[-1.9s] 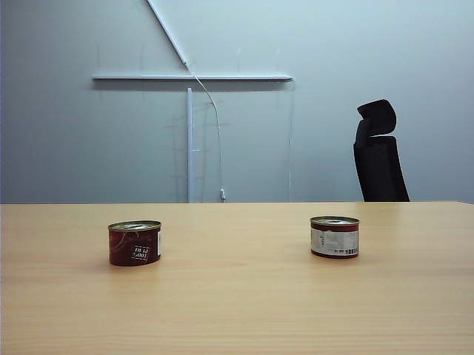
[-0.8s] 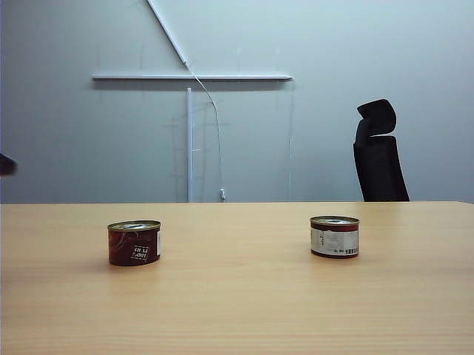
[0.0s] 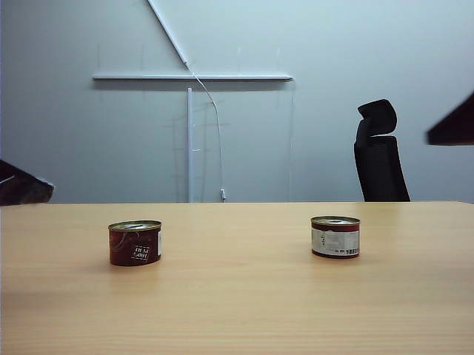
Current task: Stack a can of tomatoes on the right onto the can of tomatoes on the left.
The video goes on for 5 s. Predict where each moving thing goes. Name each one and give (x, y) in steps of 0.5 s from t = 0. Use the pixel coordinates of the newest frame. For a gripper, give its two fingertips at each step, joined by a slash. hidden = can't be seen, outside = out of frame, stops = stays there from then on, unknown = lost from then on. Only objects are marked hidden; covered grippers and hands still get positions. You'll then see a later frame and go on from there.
red tomato can with white label: (335, 237) (335, 237) (335, 237) (335, 237) (289, 200) (191, 171) (148, 197) (139, 202) (135, 205) (138, 204) (134, 205)
robot's left gripper: (53, 194)/(53, 194) (53, 194)/(53, 194) (53, 194)/(53, 194) (53, 194)/(53, 194) (52, 193)/(52, 193) (18, 193)/(18, 193) (13, 193)/(13, 193) (13, 193)/(13, 193) (13, 193)/(13, 193) (13, 188)/(13, 188) (13, 183)/(13, 183)
robot's right gripper: (440, 135)/outside (357, 215)/(416, 213) (308, 238)/(361, 235) (305, 247)/(357, 243) (290, 213)/(319, 218) (167, 171)/(199, 176) (124, 203)/(159, 201) (117, 211)/(152, 209) (111, 210)/(147, 207) (116, 209)/(152, 205) (107, 210)/(144, 206)

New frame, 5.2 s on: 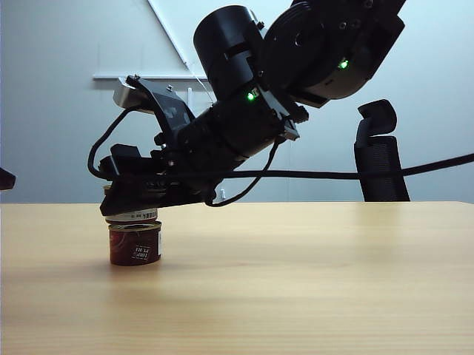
robot's left gripper: (13, 183)/(13, 183) (13, 183)/(13, 183) outside outside outside stops
robot's right gripper: (106, 211)/(144, 207) (90, 194)/(150, 190) (98, 9)/(160, 40) outside outside outside outside outside outside outside outside

